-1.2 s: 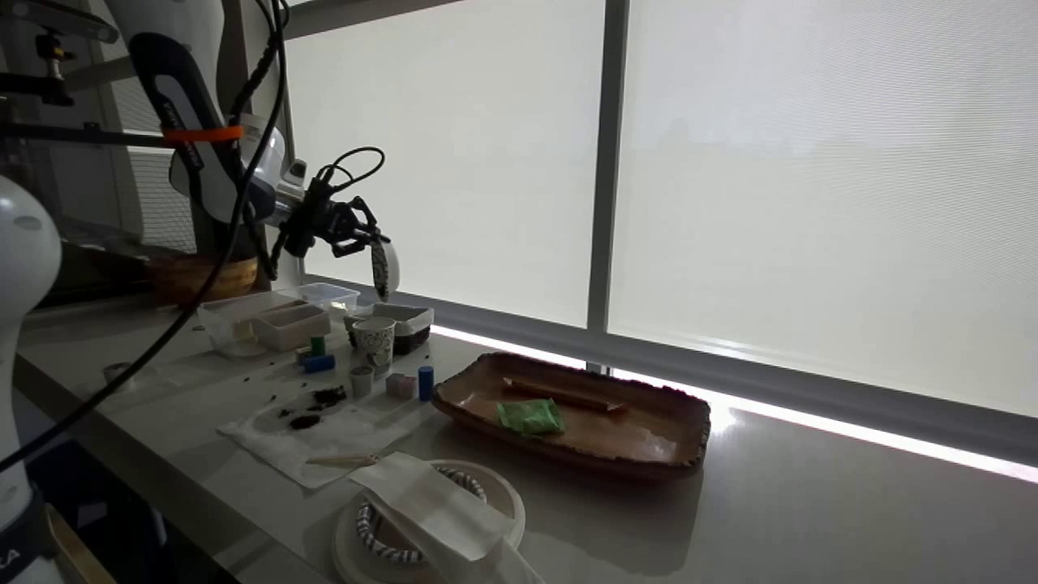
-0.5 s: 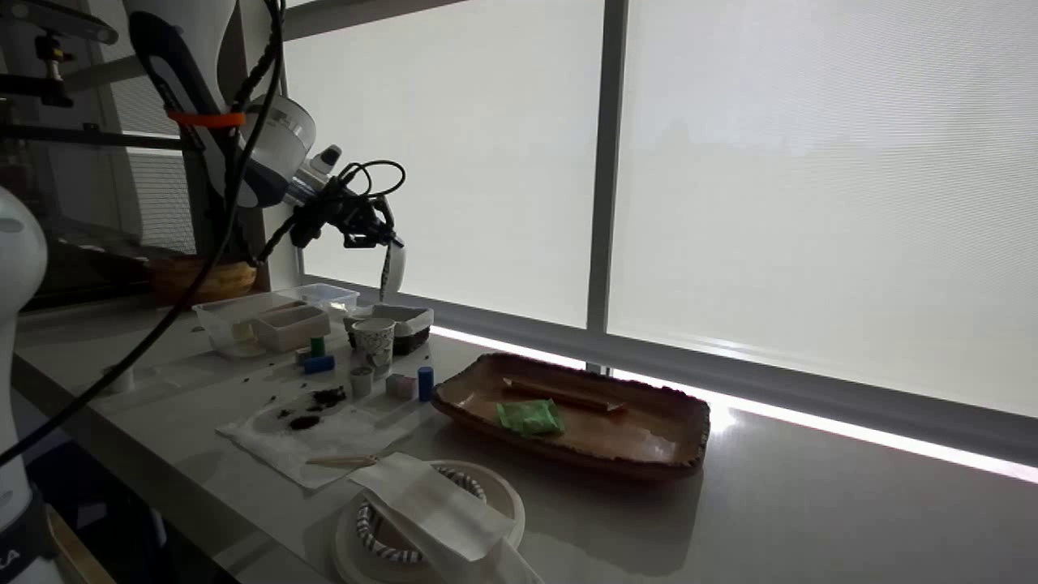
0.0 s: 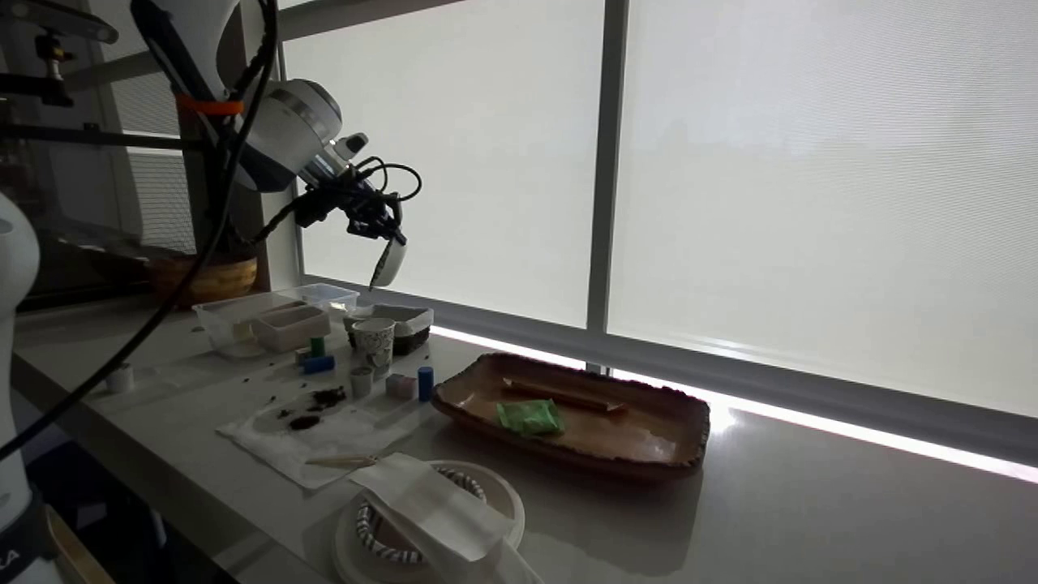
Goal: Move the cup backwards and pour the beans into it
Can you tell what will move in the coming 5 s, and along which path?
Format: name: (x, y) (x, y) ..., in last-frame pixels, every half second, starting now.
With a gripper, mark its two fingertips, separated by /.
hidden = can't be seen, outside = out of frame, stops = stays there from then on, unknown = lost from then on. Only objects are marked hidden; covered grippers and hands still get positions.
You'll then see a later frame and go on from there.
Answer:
small patterned paper bowl: (388, 264) (386, 264) (384, 274) (392, 283) (409, 290) (429, 312) (444, 330) (448, 344) (448, 345) (446, 349) (443, 356)
gripper: (405, 242)/(404, 242) (404, 242)/(403, 243) (405, 259)/(404, 259) (418, 273)/(417, 273) (434, 286)/(433, 285) (443, 313)/(442, 312) (453, 336)/(452, 335) (452, 351)/(452, 350) (451, 352)/(451, 351) (448, 356)/(448, 355) (445, 362)/(445, 361)

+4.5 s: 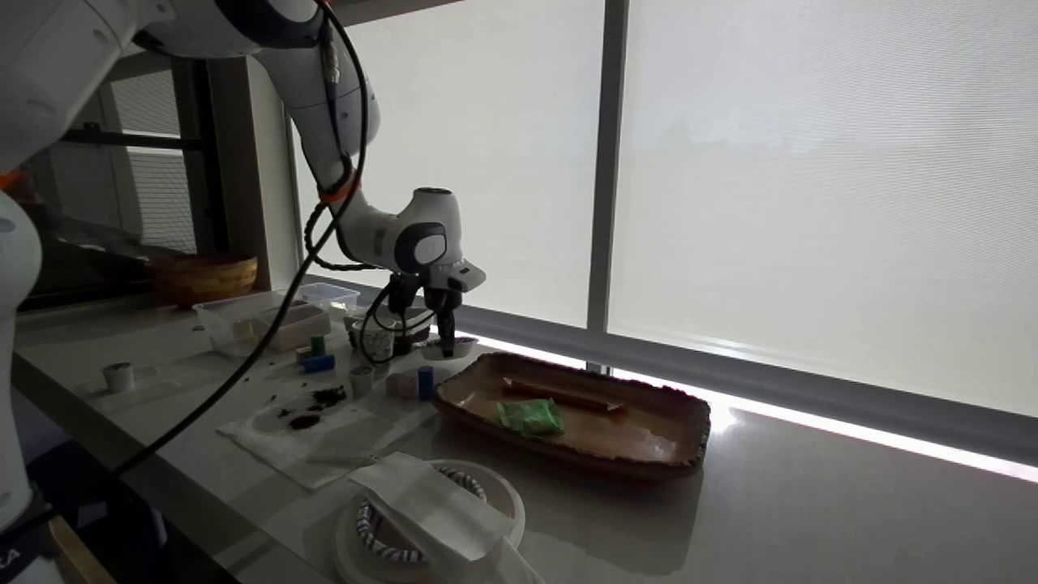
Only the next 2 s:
gripper: (448, 356)/(448, 355) (445, 363)/(445, 361) (454, 360)/(451, 347) (446, 331)/(435, 318) (442, 314)/(427, 306)

